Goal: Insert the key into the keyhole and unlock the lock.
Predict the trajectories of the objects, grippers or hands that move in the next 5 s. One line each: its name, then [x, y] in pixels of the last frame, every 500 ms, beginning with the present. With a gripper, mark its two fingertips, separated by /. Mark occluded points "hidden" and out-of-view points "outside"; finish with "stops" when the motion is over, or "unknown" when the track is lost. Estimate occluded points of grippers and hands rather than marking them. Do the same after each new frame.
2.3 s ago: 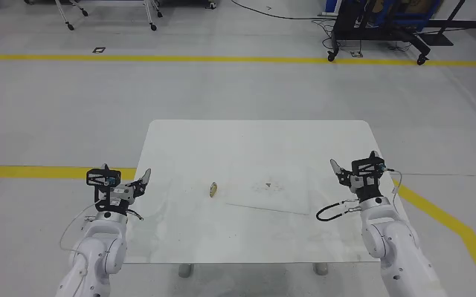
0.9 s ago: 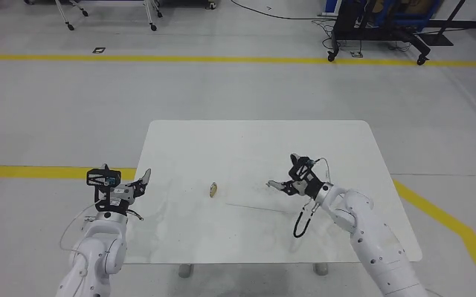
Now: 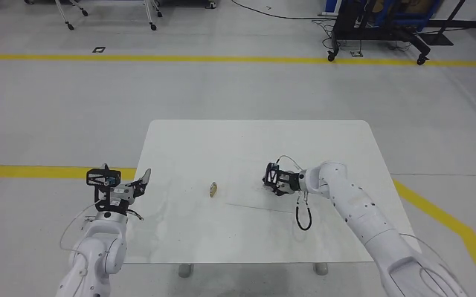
small silver key: [269, 185] hidden [275, 167] [275, 167] [268, 165] [264, 163] [251, 158] [237, 171] [231, 175] stops
robot's left gripper: [107, 166]/[155, 171] [107, 166]/[155, 171] [107, 166]/[155, 171] [111, 165]/[158, 171] [163, 166]/[196, 185] [188, 175]/[211, 195] [218, 194]/[197, 184] [224, 181]/[222, 181] [227, 180]/[227, 180] [229, 178]/[231, 178] [228, 178]/[231, 178]
robot's right gripper: [263, 188]/[264, 181] [265, 181]/[265, 181] [276, 166]/[276, 166] [277, 166]/[277, 166] [269, 160]/[269, 159] [268, 157]/[268, 157] [255, 151]/[255, 151] [238, 163]/[238, 163] [232, 167]/[232, 167] stops

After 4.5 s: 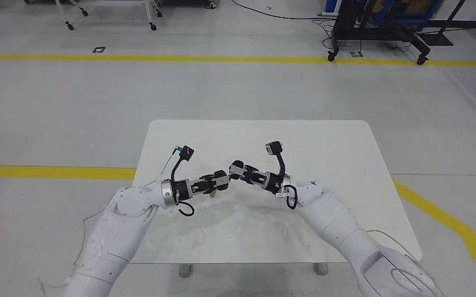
small silver key: [229, 176] [229, 176] [229, 176] [228, 176] [221, 177] [225, 193] [228, 198] [229, 199] [230, 197] [238, 190] [252, 182]
robot's left gripper: [229, 178]/[231, 178] [228, 178]/[231, 178] [229, 178]/[230, 178] [229, 179]/[229, 179] [217, 180]/[217, 180] [221, 199]/[221, 199] [224, 204]/[224, 204] [225, 204]/[225, 204] [226, 204]/[226, 204] [208, 186]/[211, 186] [207, 183]/[214, 185]
robot's right gripper: [229, 167]/[229, 167] [231, 165]/[231, 165] [228, 169]/[228, 169] [228, 169]/[228, 169] [236, 172]/[232, 168] [237, 186]/[241, 179] [231, 197]/[232, 195] [229, 199]/[229, 199] [228, 200]/[228, 200] [262, 175]/[262, 175] [269, 172]/[269, 172]

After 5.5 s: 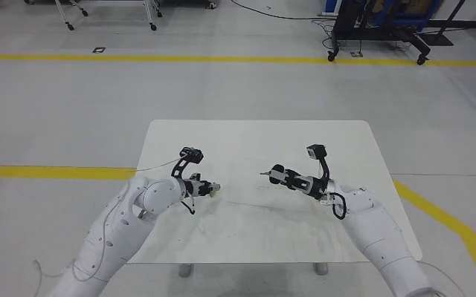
small silver key: [266, 174] [266, 174] [266, 174] [266, 174] [266, 174] [263, 169] [260, 157] [252, 155] [252, 156] [254, 156] [269, 155]
brass padlock: [213, 189] [213, 189] [213, 189] [218, 186] [222, 183] [226, 179] [232, 176] [240, 174] [241, 170] [239, 166] [246, 154]
robot's left gripper: [200, 181]/[222, 188] [206, 185]/[218, 190] [210, 185]/[219, 188] [215, 185]/[215, 185] [219, 182]/[220, 182] [227, 175]/[227, 175] [232, 173]/[232, 173] [243, 175]/[243, 175] [247, 165]/[247, 165] [246, 162]/[246, 161] [252, 150]/[252, 150]
robot's right gripper: [269, 172]/[269, 172] [269, 172]/[269, 172] [269, 172]/[269, 172] [269, 172]/[269, 172] [269, 172]/[269, 172] [265, 165]/[265, 165] [265, 159]/[265, 159] [258, 150]/[258, 150] [252, 160]/[252, 160] [259, 156]/[259, 156] [274, 155]/[274, 155]

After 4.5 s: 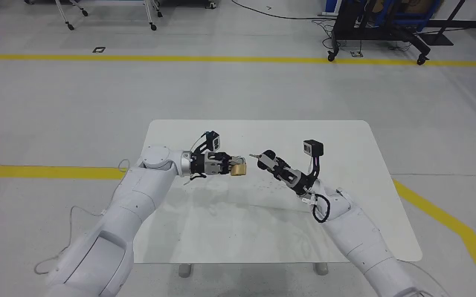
small silver key: [254, 156] [269, 155] [271, 155] [270, 159] [269, 162] [268, 166] [266, 168] [266, 167] [265, 167] [261, 168] [260, 168]
brass padlock: [239, 166] [246, 154] [246, 154] [246, 154] [247, 154] [247, 154] [247, 154] [250, 153] [252, 153] stops
robot's left gripper: [246, 162]/[246, 161] [252, 150]/[252, 150] [252, 150]/[252, 150] [252, 150]/[252, 150] [252, 150]/[252, 150] [252, 150]/[252, 150] [252, 150]/[252, 150] [253, 143]/[253, 143] [254, 146]/[254, 145] [256, 148]/[256, 148] [257, 150]/[257, 149]
robot's right gripper: [259, 156]/[259, 156] [274, 155]/[274, 155] [276, 155]/[276, 155] [274, 161]/[274, 161] [276, 164]/[276, 164] [272, 166]/[272, 166] [271, 168]/[271, 168] [280, 165]/[280, 166] [267, 169]/[268, 169] [265, 169]/[265, 170] [264, 168]/[264, 168]

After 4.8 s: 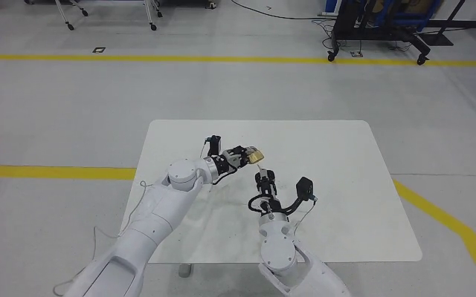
brass padlock: [254, 155] [256, 157] [258, 158] [259, 160] [257, 158] [255, 157] [253, 161] [251, 167] [248, 173] [248, 168] [251, 157]
robot's left gripper: [257, 149]/[257, 149] [259, 151]/[259, 151] [259, 152]/[259, 151] [261, 155]/[261, 155] [261, 154]/[261, 154] [258, 152]/[259, 152] [254, 151]/[254, 151] [251, 164]/[251, 163] [254, 171]/[254, 171] [254, 169]/[254, 169] [255, 149]/[255, 149]
robot's right gripper: [263, 169]/[263, 169] [265, 168]/[265, 168] [264, 167]/[265, 167] [265, 166]/[265, 167] [262, 160]/[267, 175] [259, 158]/[267, 184] [255, 159]/[259, 186] [263, 167]/[259, 181] [259, 168]/[259, 168] [256, 166]/[255, 166] [263, 159]/[258, 178]

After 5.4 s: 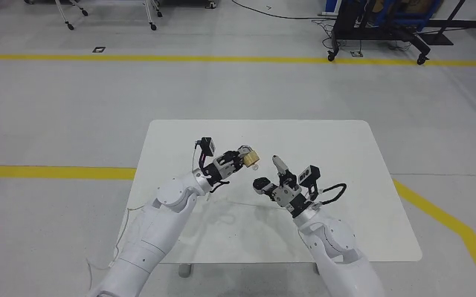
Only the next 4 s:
small silver key: [254, 166] [255, 167] [256, 167] [258, 167] [258, 170] [243, 181] [254, 200] stops
brass padlock: [249, 156] [250, 157] [250, 157] [253, 158] [253, 161] [247, 170] [251, 190] stops
robot's left gripper: [252, 148]/[252, 148] [253, 149]/[253, 149] [253, 149]/[253, 149] [254, 151]/[254, 150] [253, 149]/[253, 149] [255, 159]/[256, 159] [253, 182]/[253, 182] [239, 177]/[260, 168] [217, 144]/[244, 144]
robot's right gripper: [277, 156]/[255, 183] [254, 166]/[251, 173] [256, 167]/[256, 167] [261, 165]/[260, 166] [263, 168]/[263, 169] [304, 151]/[280, 176] [324, 151]/[290, 180] [324, 151]/[290, 180] [391, 137]/[337, 153]

